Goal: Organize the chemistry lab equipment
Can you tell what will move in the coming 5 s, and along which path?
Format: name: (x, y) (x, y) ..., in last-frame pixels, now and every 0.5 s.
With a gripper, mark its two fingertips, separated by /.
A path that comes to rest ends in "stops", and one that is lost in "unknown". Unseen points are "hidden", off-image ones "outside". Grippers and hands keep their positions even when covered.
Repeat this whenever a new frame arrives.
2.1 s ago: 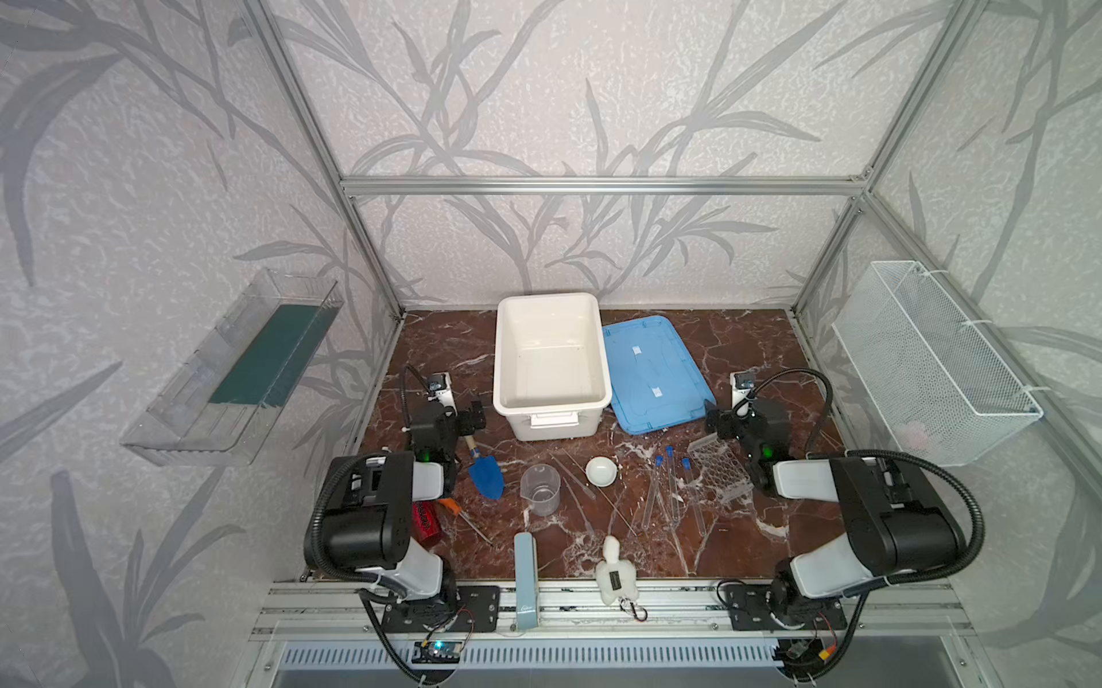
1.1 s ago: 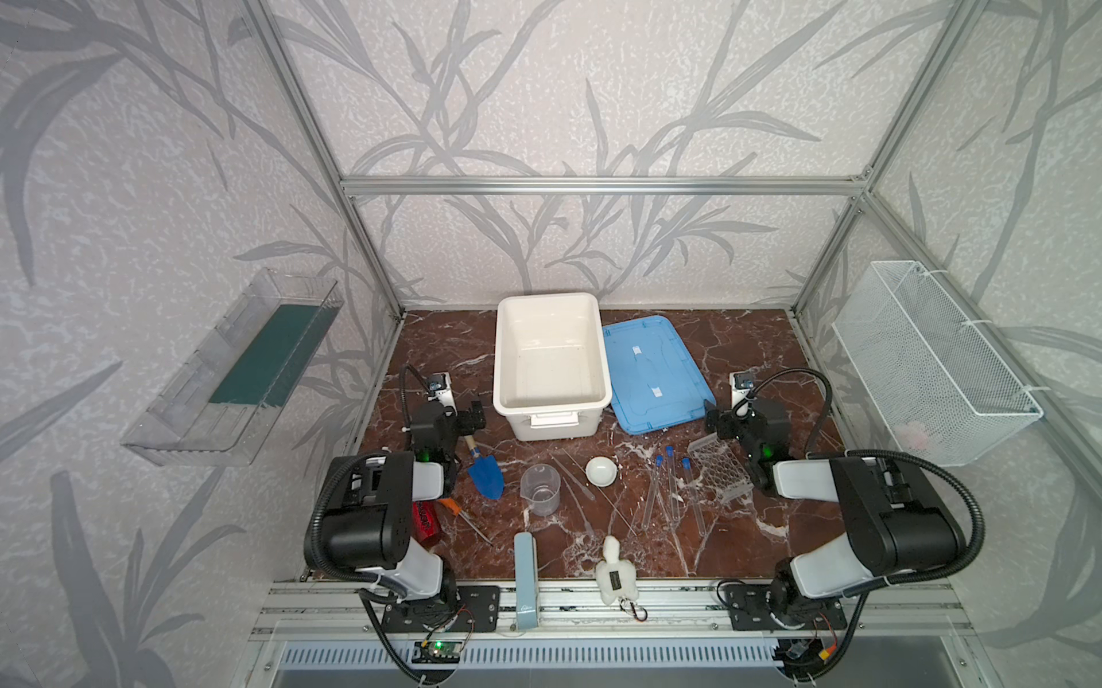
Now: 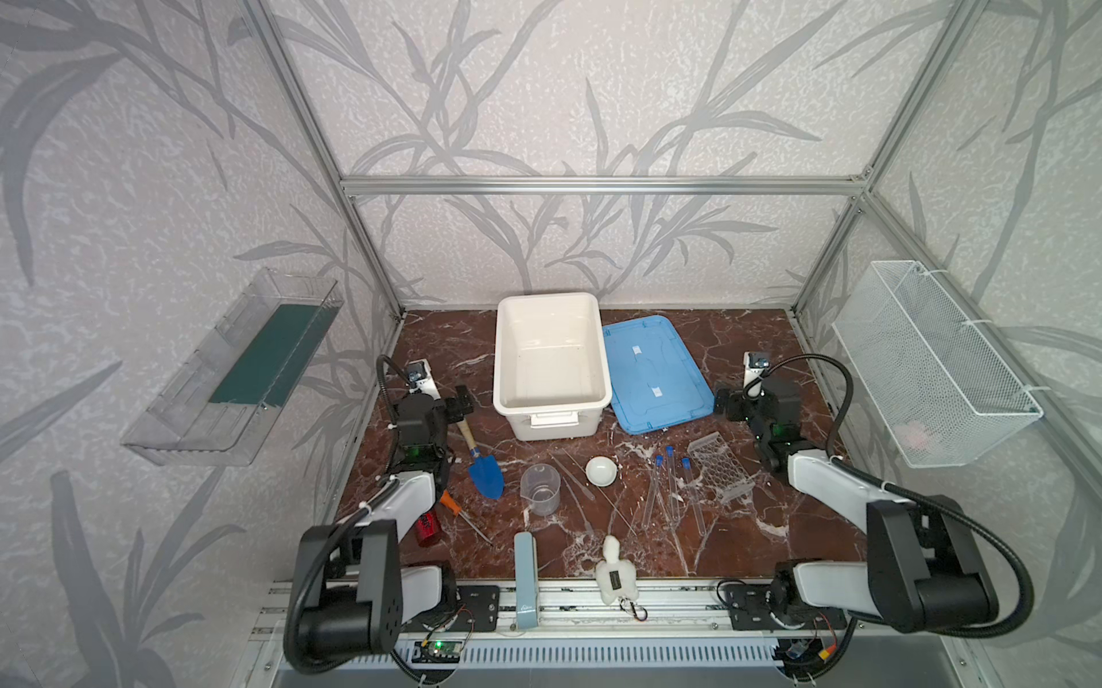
blue-capped test tube: (653, 485) (653, 485) (653, 485) (653, 485) (653, 485) hidden hidden hidden hidden (670, 461) (674, 458)
robot's left gripper: (416, 389)/(459, 379) (421, 353)/(454, 331) (503, 360)/(534, 340) (618, 414)/(663, 424) (642, 472)/(673, 485) (638, 494)/(658, 504) (640, 495)/(654, 502) (643, 495)/(646, 497) (648, 477)/(652, 479) (659, 475)/(663, 478) (666, 475)/(669, 478)
robot's right gripper: (717, 384)/(761, 383) (734, 384)/(781, 385) (713, 417)/(748, 420) (709, 442)/(742, 448) (714, 458)/(747, 471) (724, 449)/(757, 466) (724, 450)/(757, 467) (725, 449)/(756, 466) (716, 444)/(741, 458) (678, 441)/(698, 444) (671, 440)/(681, 441)

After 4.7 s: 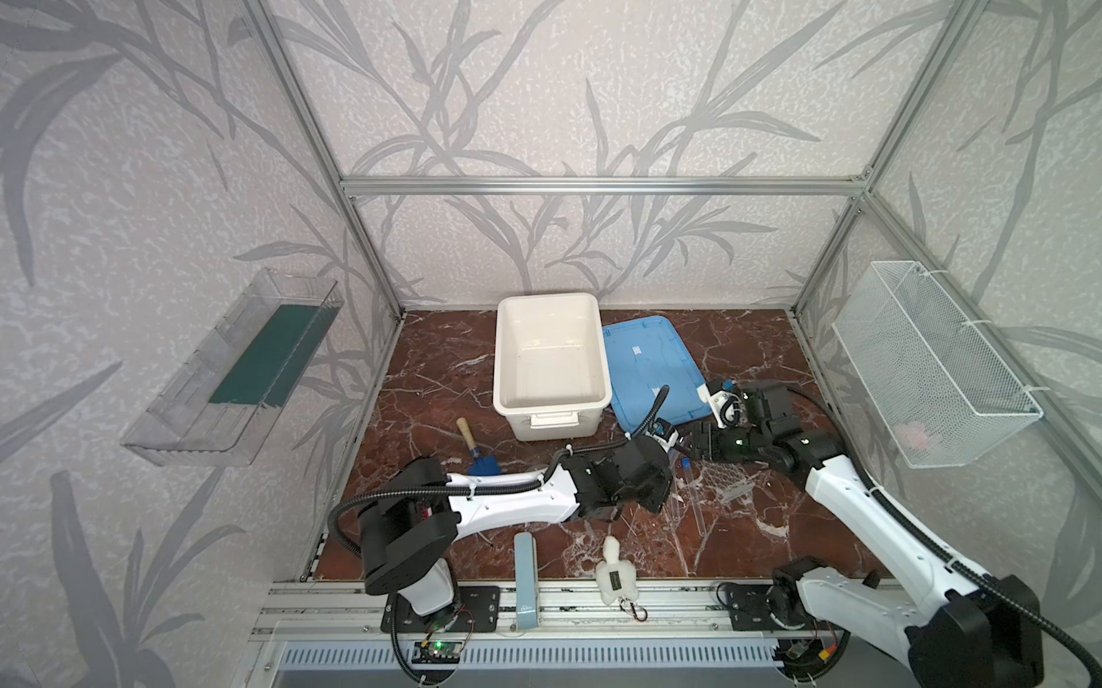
blue-capped test tube: (672, 459) (675, 458) (678, 458) (714, 440) (733, 427) stops
robot's left gripper: (663, 476)/(667, 478) (666, 476)/(669, 479) (654, 468)/(685, 488) (648, 447)/(693, 462) (651, 465)/(695, 477) (657, 466)/(701, 477) (657, 466)/(700, 477) (655, 466)/(699, 476) (648, 475)/(689, 486) (650, 492)/(680, 503) (656, 494)/(674, 503)
robot's right gripper: (670, 442)/(687, 444) (672, 437)/(676, 438) (677, 436)/(682, 436) (720, 409)/(727, 409) (727, 401)/(735, 401) (729, 401)/(736, 400) (726, 402)/(734, 401) (722, 412)/(733, 411) (728, 404)/(777, 411) (723, 453)/(768, 464) (727, 469)/(770, 481)

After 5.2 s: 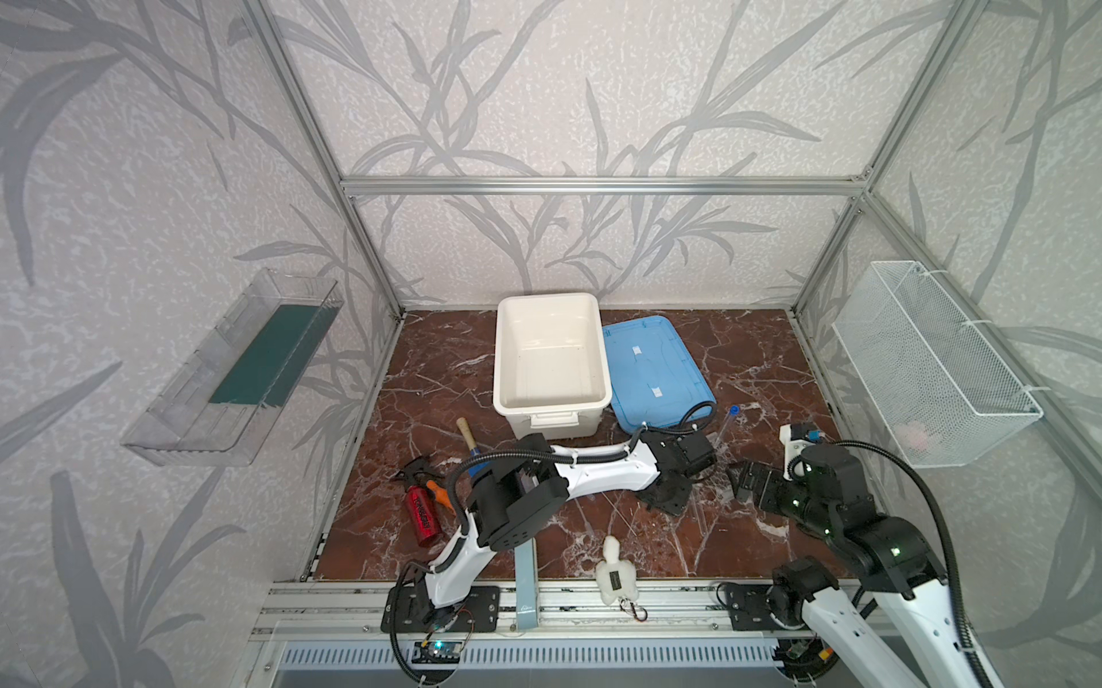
robot's left gripper: (654, 496)/(672, 505) (664, 487)/(693, 498) (672, 490)/(695, 498) (668, 494)/(680, 498) (656, 498)/(665, 502) (650, 498)/(655, 500) (664, 477)/(669, 479) (660, 478)/(664, 480) (659, 477)/(663, 479) (659, 476)/(663, 479) (646, 466)/(683, 489)
robot's right gripper: (726, 469)/(770, 481) (730, 467)/(774, 480) (731, 467)/(775, 480) (732, 467)/(775, 480) (732, 467)/(776, 480) (732, 466)/(775, 479) (703, 449)/(740, 451) (675, 428)/(703, 429) (668, 423)/(679, 424) (668, 428)/(674, 428) (680, 433)/(686, 433)

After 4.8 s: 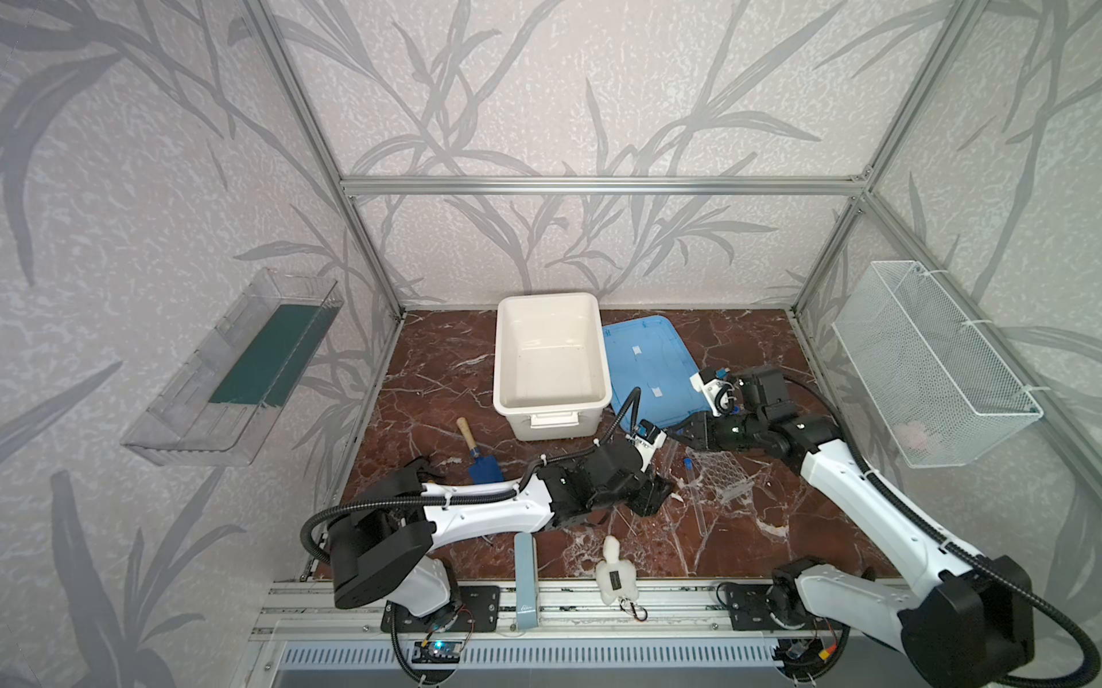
blue-capped test tube: (672, 454) (720, 448) (754, 444) (747, 444) (743, 444) stops
robot's left gripper: (651, 471)/(673, 486) (667, 455)/(707, 473) (670, 472)/(710, 483) (672, 475)/(713, 487) (670, 476)/(711, 488) (657, 477)/(700, 489) (666, 481)/(707, 499) (668, 486)/(695, 500) (650, 502)/(664, 510) (654, 516)/(660, 519) (666, 502)/(671, 504)
robot's right gripper: (669, 433)/(674, 434) (726, 430)/(735, 429) (752, 420)/(761, 420) (746, 420)/(755, 420) (743, 424)/(752, 425) (740, 429)/(752, 429) (741, 437)/(783, 445) (756, 451)/(797, 467) (749, 457)/(789, 471) (740, 457)/(778, 469) (712, 457)/(750, 465)

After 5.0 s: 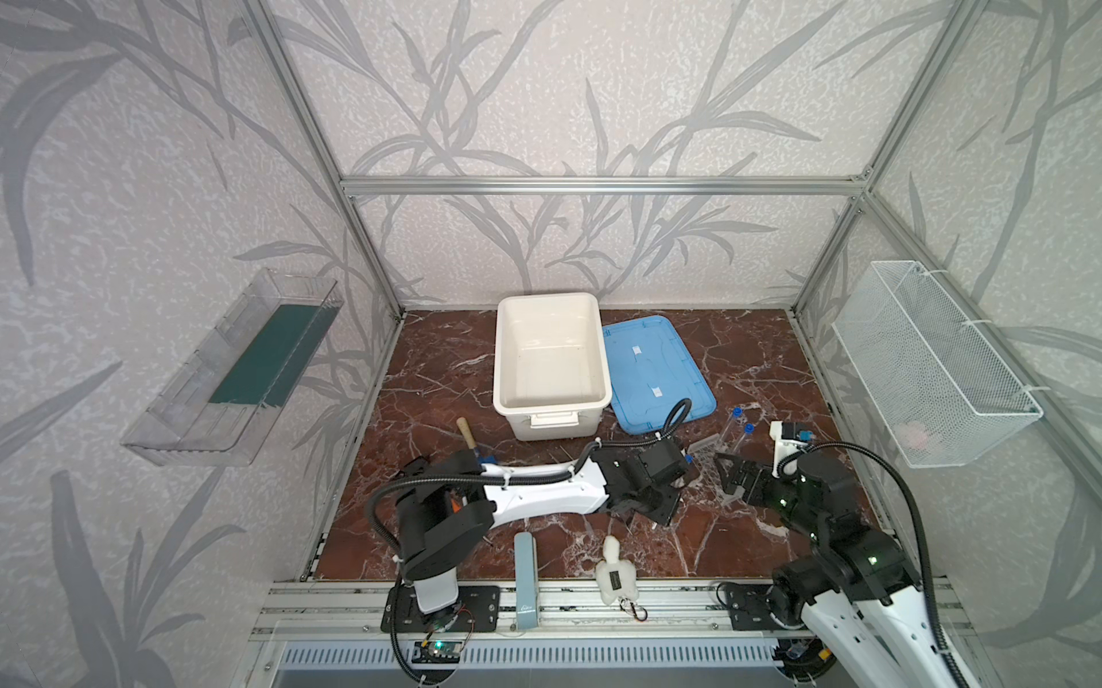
blue-capped test tube: (680, 482) (684, 478) (687, 475) (711, 474) (741, 468) (765, 458) (765, 458) (761, 460) (759, 462) (755, 464) (748, 466)
robot's left gripper: (664, 503)/(669, 506) (678, 496)/(682, 499) (679, 493)/(683, 496) (677, 491)/(687, 497) (670, 476)/(707, 499) (676, 482)/(713, 503) stops
robot's right gripper: (715, 457)/(753, 465) (685, 448)/(710, 454) (685, 446)/(694, 449) (690, 447)/(695, 448) (732, 442)/(739, 443) (777, 430)/(787, 432) (763, 433)/(774, 434) (765, 431)/(776, 433) (763, 432)/(774, 434) (756, 437)/(769, 438) (745, 440)/(786, 446)

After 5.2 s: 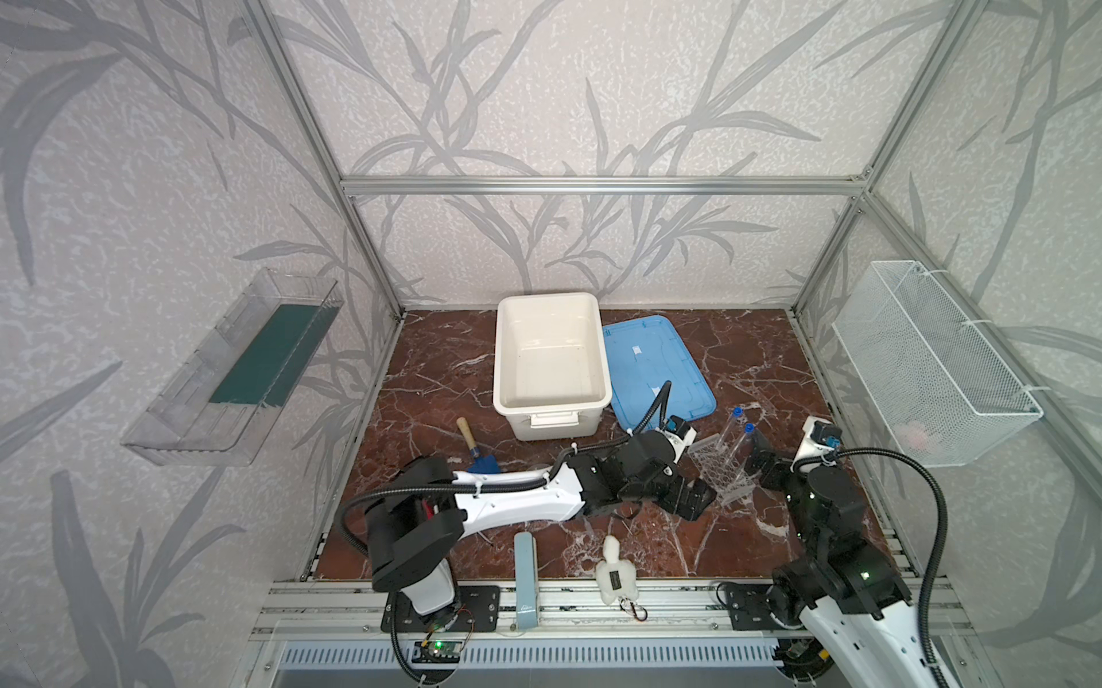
white plastic bin: (551, 365) (551, 365) (551, 365) (551, 365) (551, 365) (547, 362) (533, 357) (515, 356) stops
robot's left gripper: (674, 473)/(714, 494) (626, 373)/(667, 388) (511, 340)/(558, 334) (475, 367)/(505, 358) (489, 357)/(505, 352) (493, 360)/(500, 358) (485, 372)/(491, 367) (482, 377)/(485, 371) (488, 380)/(493, 365) (513, 392)/(522, 368) (517, 390)/(526, 366)
robot's right gripper: (754, 432)/(804, 443) (739, 384)/(787, 387) (644, 389)/(686, 375) (612, 396)/(655, 380) (606, 405)/(647, 390) (580, 430)/(614, 406) (565, 438)/(600, 414) (561, 434)/(597, 414) (564, 431)/(600, 411) (593, 420)/(633, 403) (603, 410)/(644, 397)

